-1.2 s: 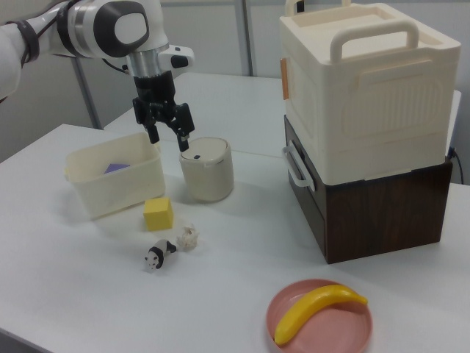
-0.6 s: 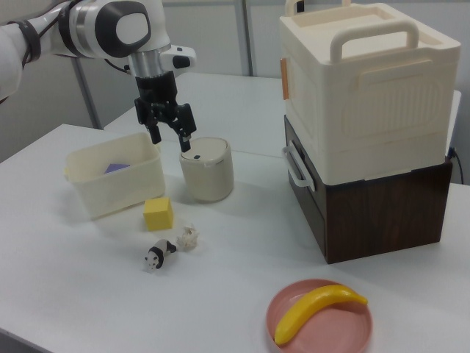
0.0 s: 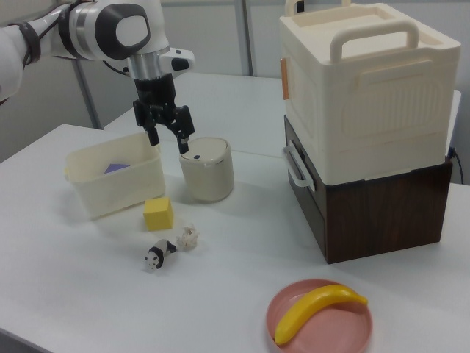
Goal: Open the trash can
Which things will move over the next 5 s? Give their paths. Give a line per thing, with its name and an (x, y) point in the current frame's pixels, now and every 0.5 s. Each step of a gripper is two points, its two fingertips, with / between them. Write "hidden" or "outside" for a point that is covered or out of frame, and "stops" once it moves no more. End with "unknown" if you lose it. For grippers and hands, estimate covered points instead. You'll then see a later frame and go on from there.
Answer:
gripper: (185, 152)/(158, 145) (181, 164)/(152, 159) (177, 164)/(142, 164) (176, 175)/(143, 176) (177, 175)/(143, 177) (178, 174)/(144, 176) (178, 170)/(147, 171) (180, 160)/(160, 160) (190, 132)/(182, 132) (204, 142)/(199, 142) (206, 156)/(201, 156)

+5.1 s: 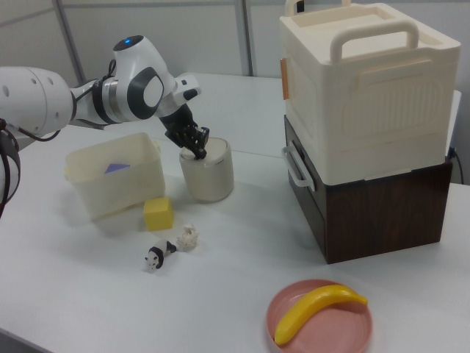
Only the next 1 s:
gripper: (205, 156)/(201, 156) (206, 142)/(202, 141) (201, 144)/(181, 142)

